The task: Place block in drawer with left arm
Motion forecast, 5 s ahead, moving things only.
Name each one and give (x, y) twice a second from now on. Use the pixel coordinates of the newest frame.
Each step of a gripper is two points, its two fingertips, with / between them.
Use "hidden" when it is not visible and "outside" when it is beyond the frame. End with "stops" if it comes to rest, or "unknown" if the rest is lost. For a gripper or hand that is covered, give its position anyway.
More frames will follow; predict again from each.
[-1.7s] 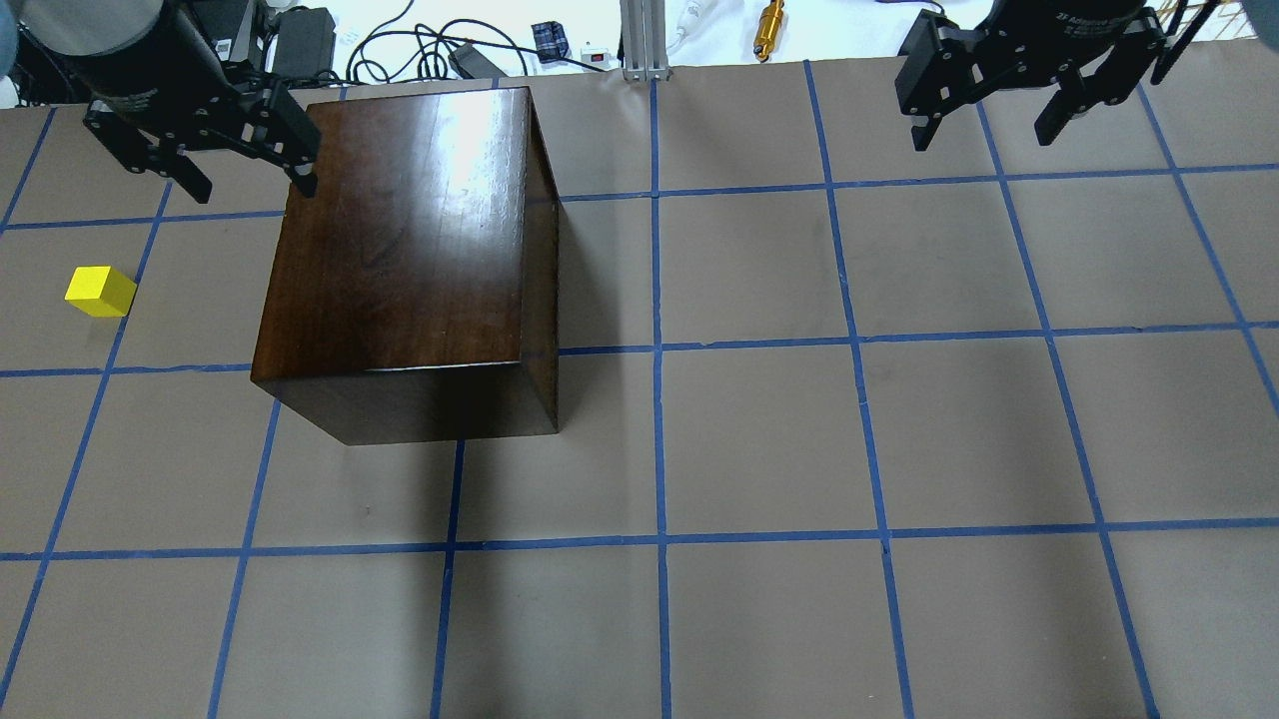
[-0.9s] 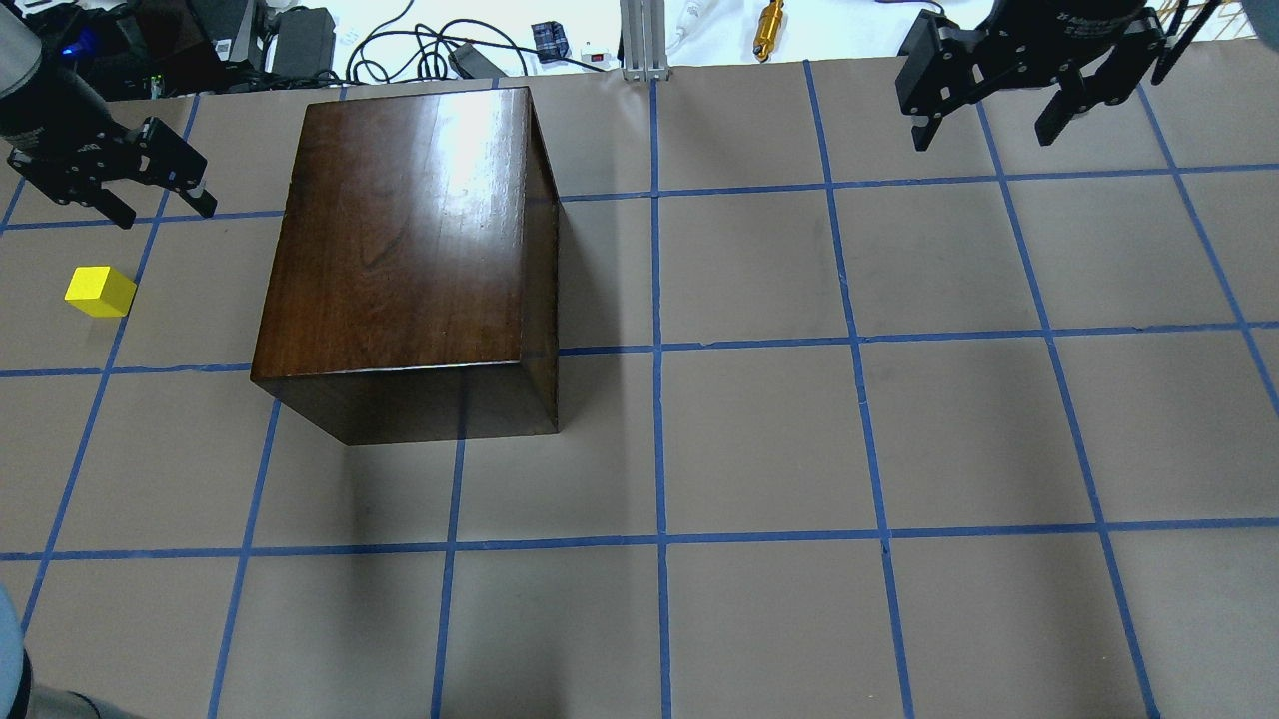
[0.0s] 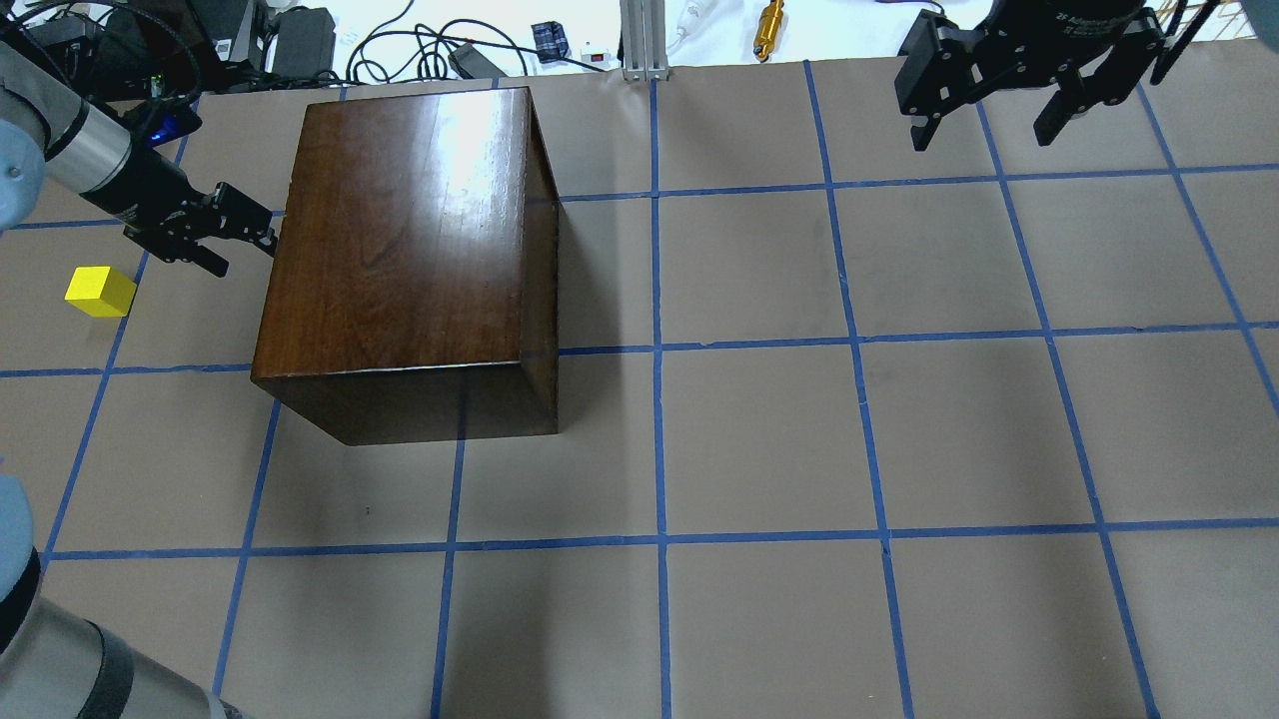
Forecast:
wooden drawer with metal handle: hidden hidden hidden (363, 262) (355, 263) (340, 264) (311, 267) (281, 270) (260, 272) stops
robot's left gripper: (229, 269)/(284, 254) (244, 274)/(296, 257) (247, 283)/(298, 265) (243, 288)/(293, 269) (237, 283)/(287, 265) (214, 285)/(265, 267) (189, 289)/(240, 270) (160, 297)/(210, 276) (126, 297)/(177, 273) (115, 293)/(167, 270) (35, 268)/(96, 262)

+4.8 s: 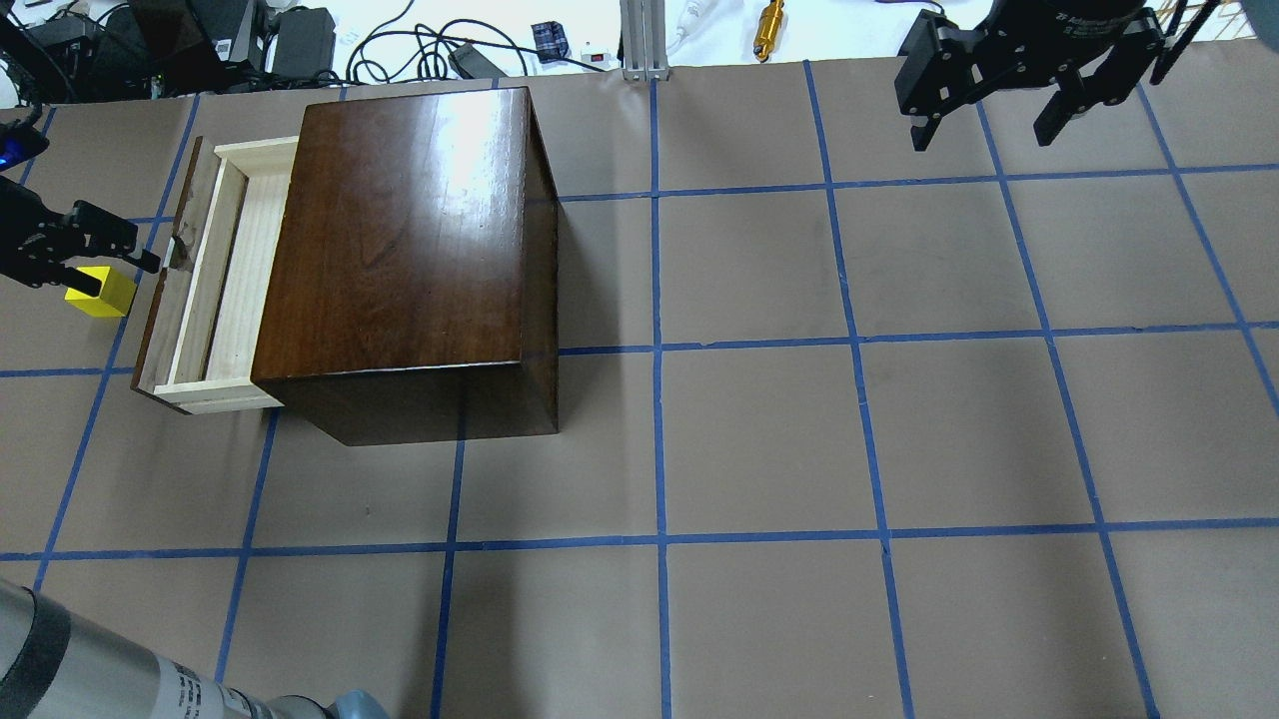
yellow block: (100, 292) (100, 292) (100, 292) (100, 292) (100, 292) (100, 292) (100, 292) (103, 292) (104, 288) (96, 282) (57, 237)
robot's left gripper: (77, 280)/(135, 261) outside/(54, 271) (9, 260)/(40, 301) (40, 257)/(45, 310) (78, 254)/(68, 310) (103, 260)/(88, 316) (113, 265)/(99, 320) (117, 270)/(104, 321) (119, 281)/(111, 313) (99, 266)/(90, 299) (71, 232)/(59, 268)

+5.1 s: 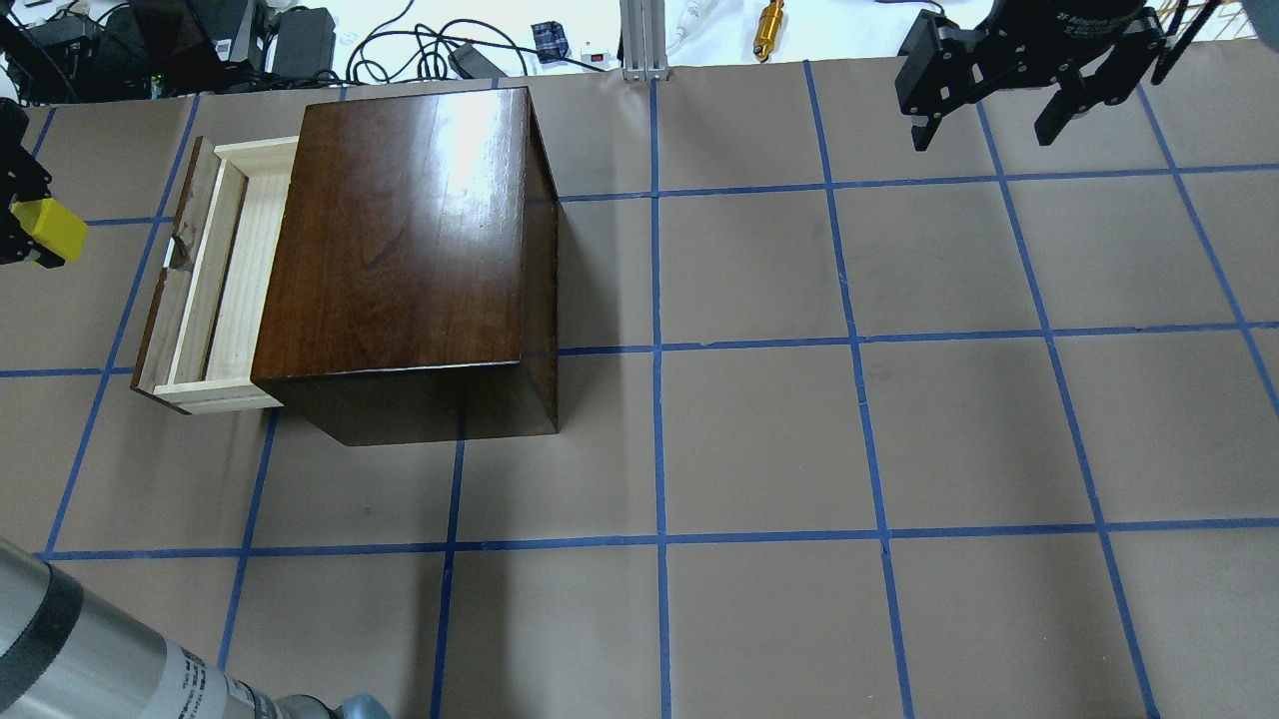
yellow block: (50, 230) (110, 188) (175, 208) (229, 243) (239, 259) (248, 274) stops
robot's left gripper: (70, 226)/(59, 261) (139, 186)/(127, 224) (227, 215)/(217, 251) (249, 242)/(238, 278) (259, 259)/(248, 295) (269, 273)/(258, 308) (261, 251)/(242, 311) (232, 229)/(223, 292) (225, 218)/(250, 275) (271, 224)/(332, 265) (331, 245)/(423, 256)

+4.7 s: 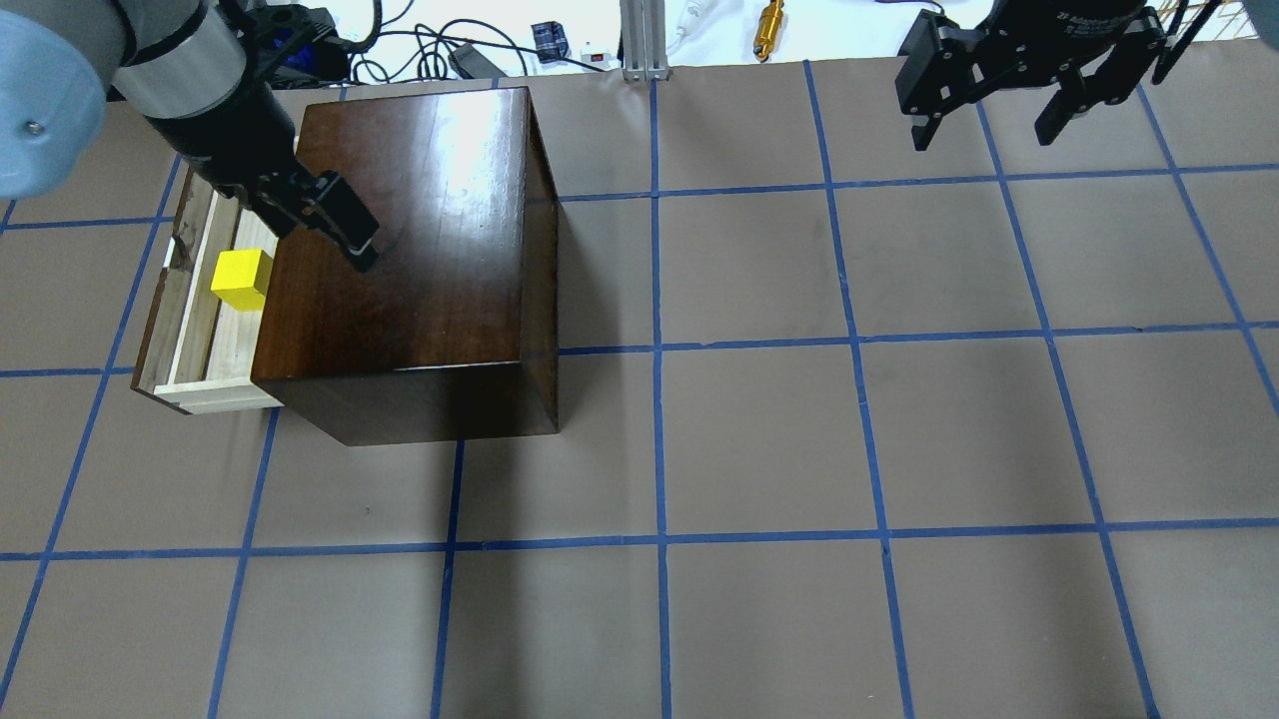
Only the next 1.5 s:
robot's left gripper: (292, 232)/(365, 263) (332, 243)/(428, 246) (313, 188)/(412, 181) (299, 204)/(400, 194)

